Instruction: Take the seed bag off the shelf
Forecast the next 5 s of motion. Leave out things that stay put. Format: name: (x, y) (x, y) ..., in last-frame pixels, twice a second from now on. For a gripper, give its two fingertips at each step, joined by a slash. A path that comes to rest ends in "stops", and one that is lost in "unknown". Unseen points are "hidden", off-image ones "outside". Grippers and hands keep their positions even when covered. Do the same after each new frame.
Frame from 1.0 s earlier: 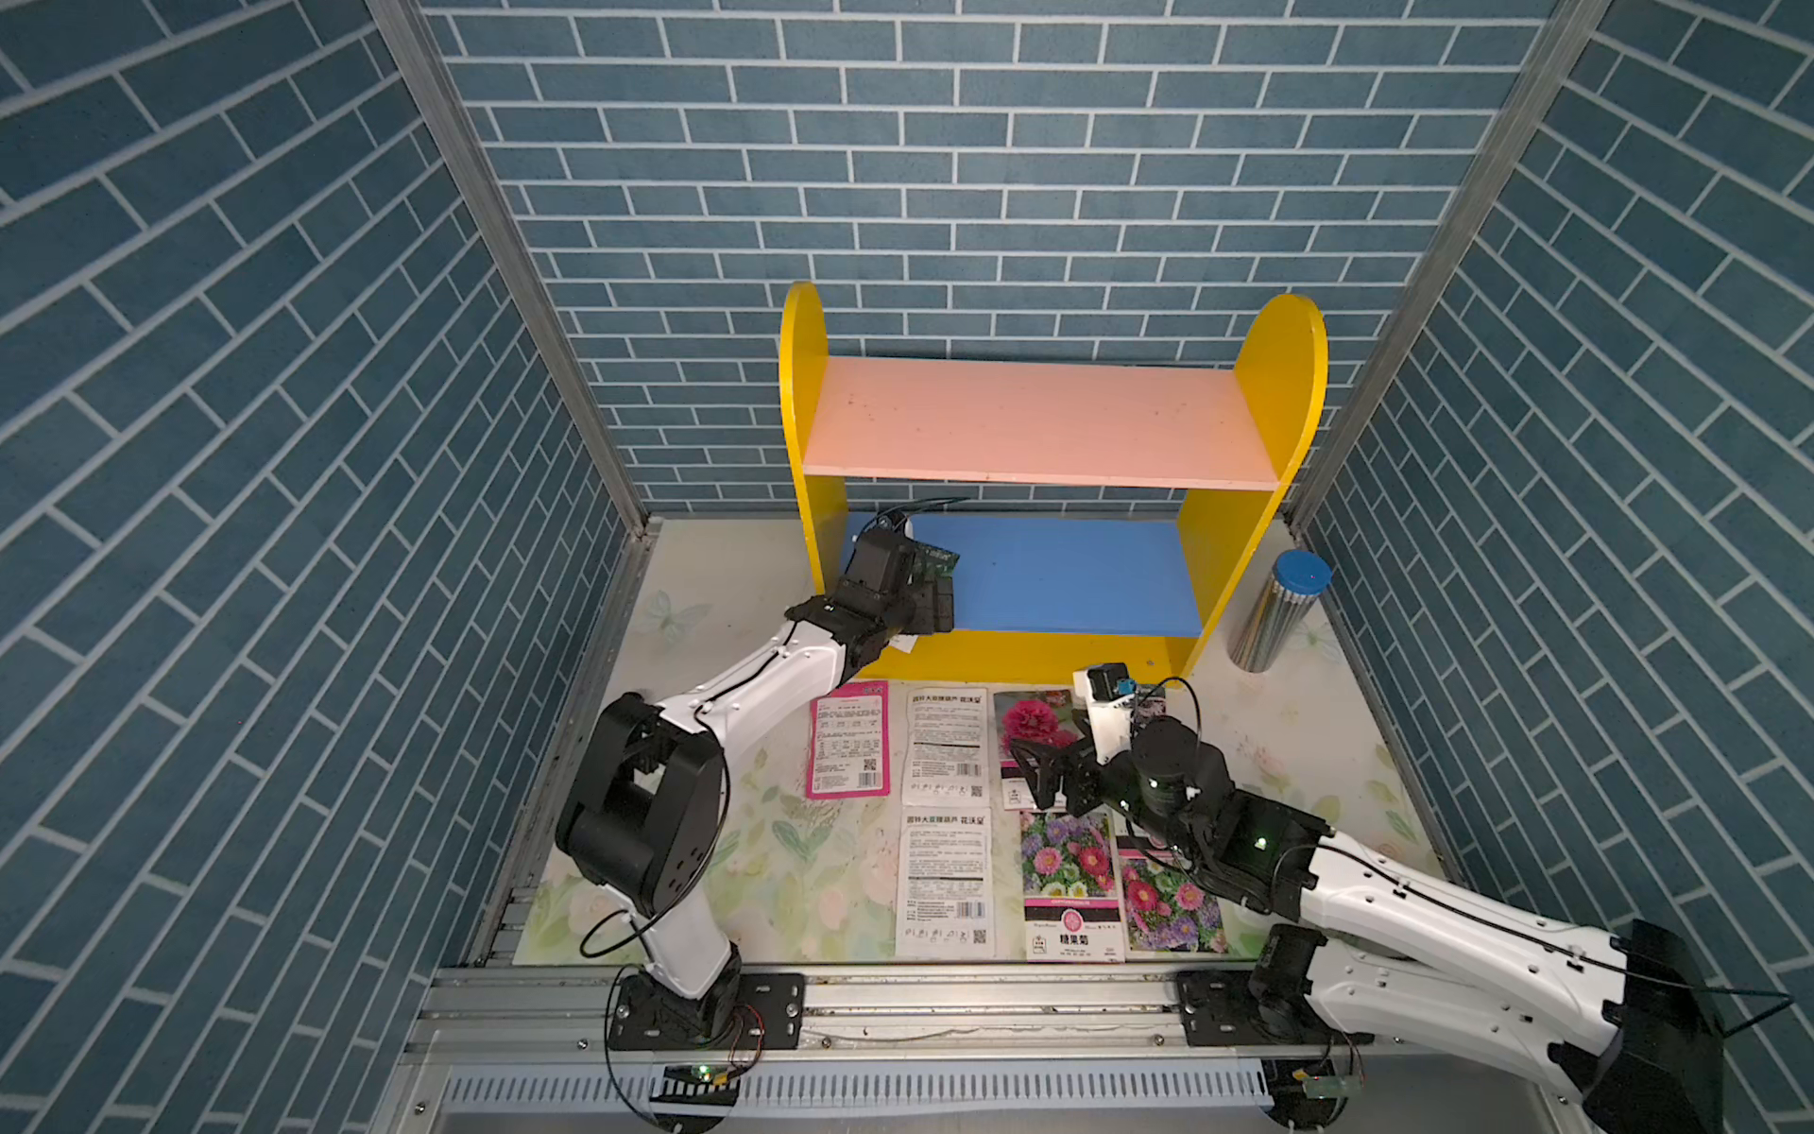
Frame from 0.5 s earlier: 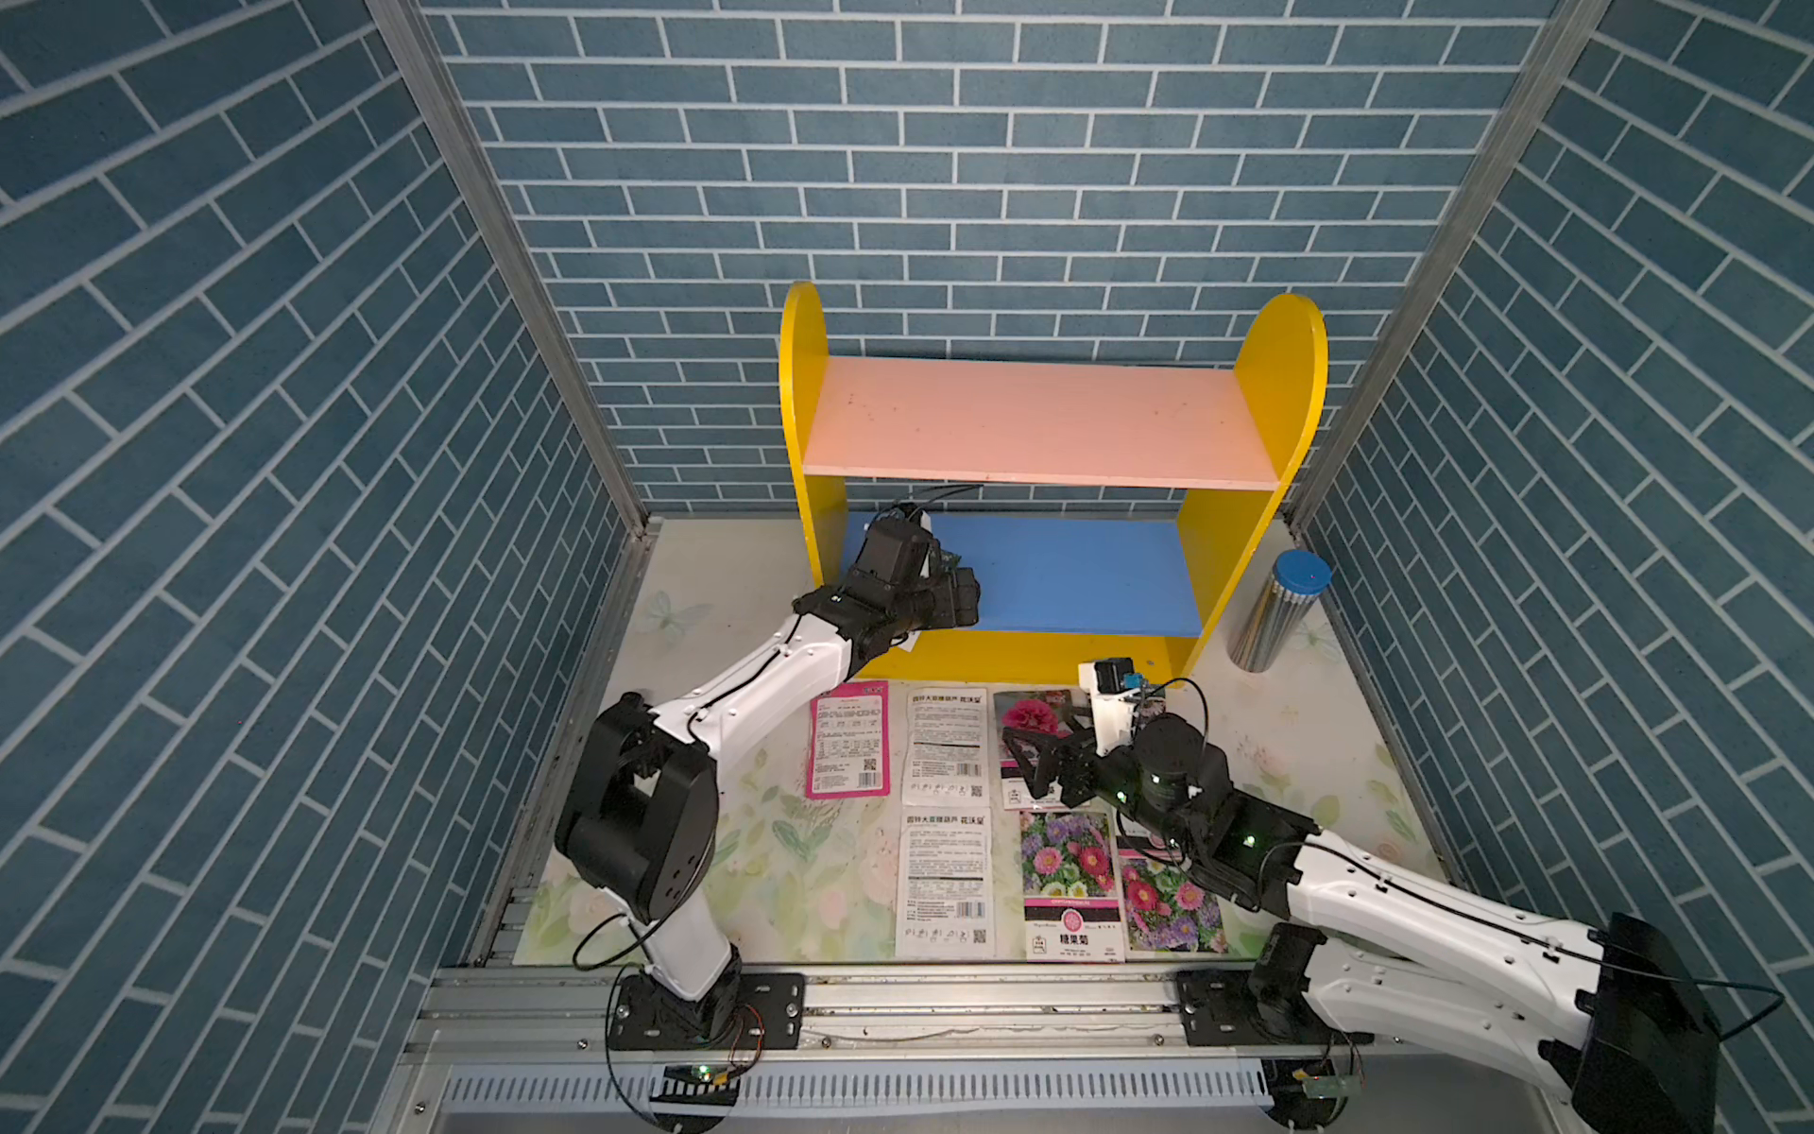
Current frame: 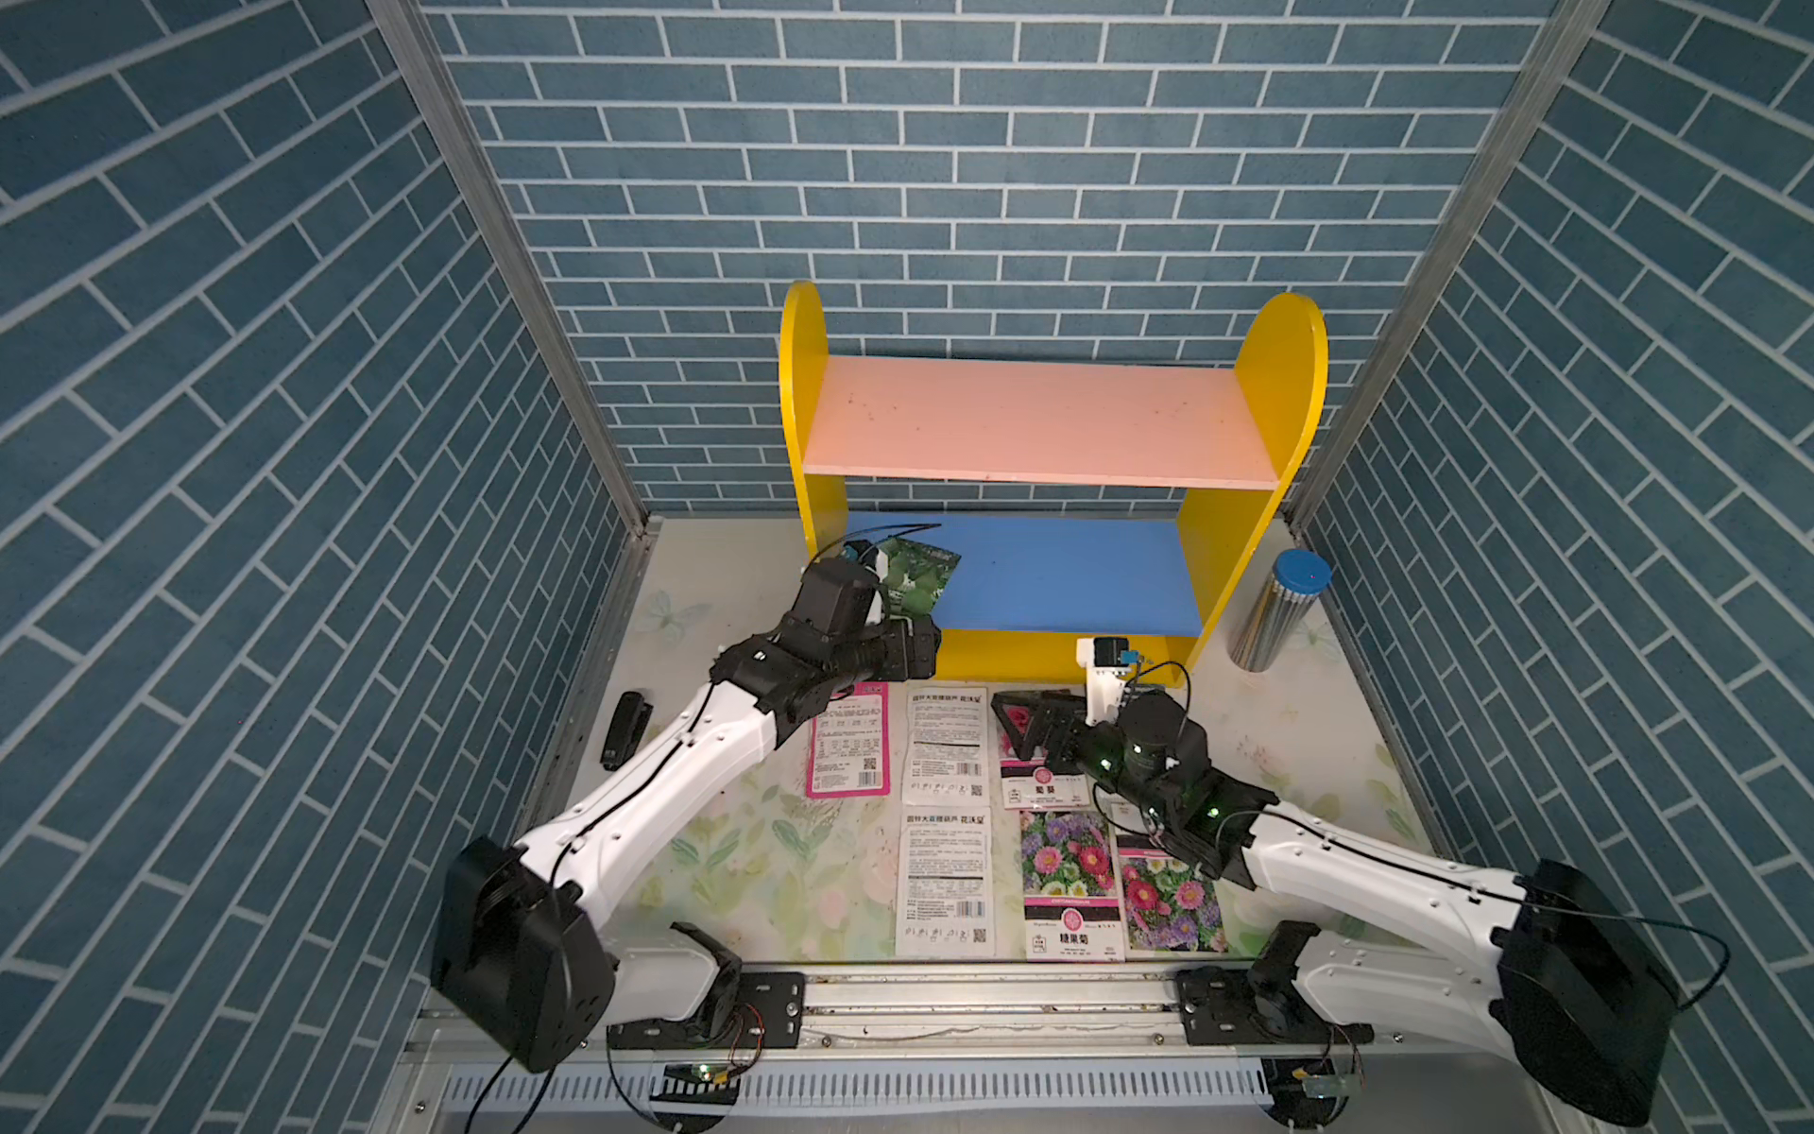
green seed bag: (901, 590) (901, 590) (901, 590) (901, 590) (910, 584) (972, 593) (981, 627) (975, 657) (969, 680) (964, 695) (961, 703)
robot's left gripper: (872, 638)/(939, 637) (829, 660)/(902, 676) (821, 681)/(893, 699) (818, 688)/(891, 705) (836, 687)/(904, 702) (868, 681)/(927, 686) (907, 656)/(954, 663) (944, 660)/(960, 666) (948, 674)/(950, 675) (940, 689)/(942, 691) (926, 695)/(941, 702)
robot's right gripper: (994, 701)/(1040, 700) (934, 665)/(967, 677) (897, 639)/(917, 650) (884, 631)/(897, 640) (913, 646)/(914, 647) (964, 654)/(965, 654) (991, 703)/(992, 702) (997, 748)/(997, 746) (998, 753)/(1005, 742) (989, 723)/(996, 710) (990, 716)/(991, 715)

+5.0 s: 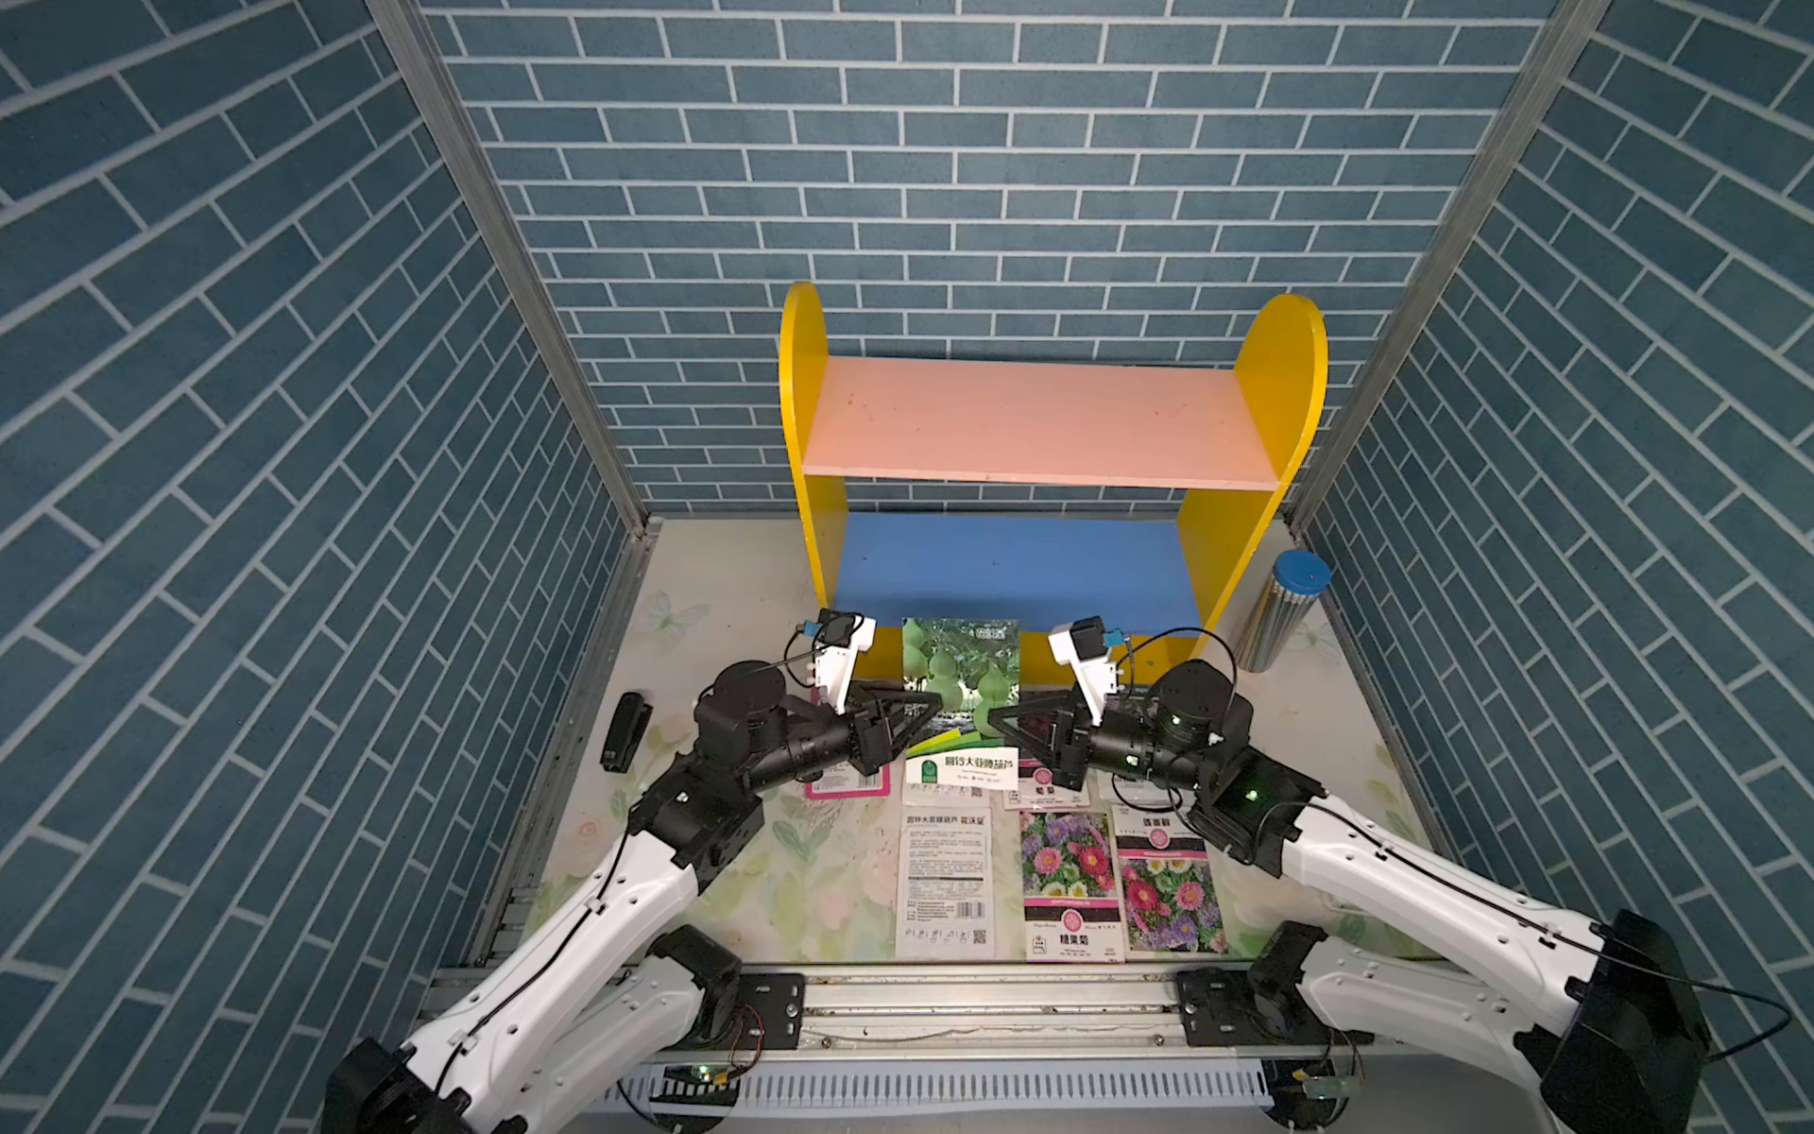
green seed bag: (961, 703) (931, 773) (873, 842) (833, 856) (839, 873) stops
robot's left gripper: (926, 695)/(941, 702) (835, 674)/(903, 682) (776, 697)/(852, 699) (763, 706)/(839, 708) (769, 720)/(844, 723) (769, 719)/(845, 721) (760, 707)/(837, 706) (753, 686)/(831, 677) (735, 671)/(813, 657) (689, 674)/(765, 656) (698, 668)/(773, 662)
robot's right gripper: (990, 716)/(991, 715) (950, 791)/(951, 789) (878, 860)/(879, 859) (850, 867)/(851, 867) (854, 880)/(870, 881) (857, 871)/(886, 871) (871, 853)/(926, 827) (1031, 744)/(1095, 721) (1154, 688)/(1235, 684) (1198, 680)/(1275, 682) (1184, 663)/(1256, 659)

